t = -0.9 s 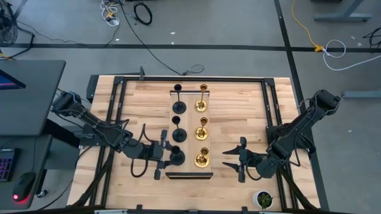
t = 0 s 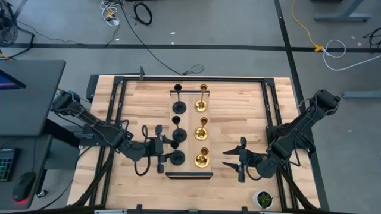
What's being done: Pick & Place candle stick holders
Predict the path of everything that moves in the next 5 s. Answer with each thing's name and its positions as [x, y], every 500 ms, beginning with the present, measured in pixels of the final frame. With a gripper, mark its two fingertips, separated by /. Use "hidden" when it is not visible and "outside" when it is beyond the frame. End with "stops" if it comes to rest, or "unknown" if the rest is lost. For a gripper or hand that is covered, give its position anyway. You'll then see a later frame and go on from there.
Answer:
robot's left gripper: [181, 144]/[181, 152] [174, 149]/[174, 157] [158, 137]/[159, 144] [150, 121]/[151, 127] [152, 120]/[152, 121] [151, 121]/[151, 122] [151, 119]/[151, 120] [151, 119]/[151, 121] [150, 116]/[151, 118] [151, 120]/[151, 121] [151, 120]/[151, 122]
robot's right gripper: [222, 162]/[223, 153] [222, 162]/[223, 153] [218, 148]/[220, 140] [222, 126]/[222, 120] [227, 117]/[227, 111] [241, 127]/[238, 121] [238, 130]/[237, 123] [243, 121]/[244, 115] [242, 116]/[243, 109] [237, 127]/[237, 120] [236, 126]/[237, 120]

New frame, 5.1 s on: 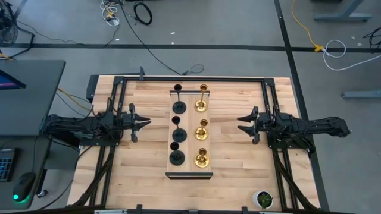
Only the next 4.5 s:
robot's left gripper: [151, 120]/[151, 122] [149, 116]/[149, 117] [146, 109]/[147, 110] [146, 108]/[147, 110] [148, 111]/[149, 113] [150, 118]/[150, 120] stops

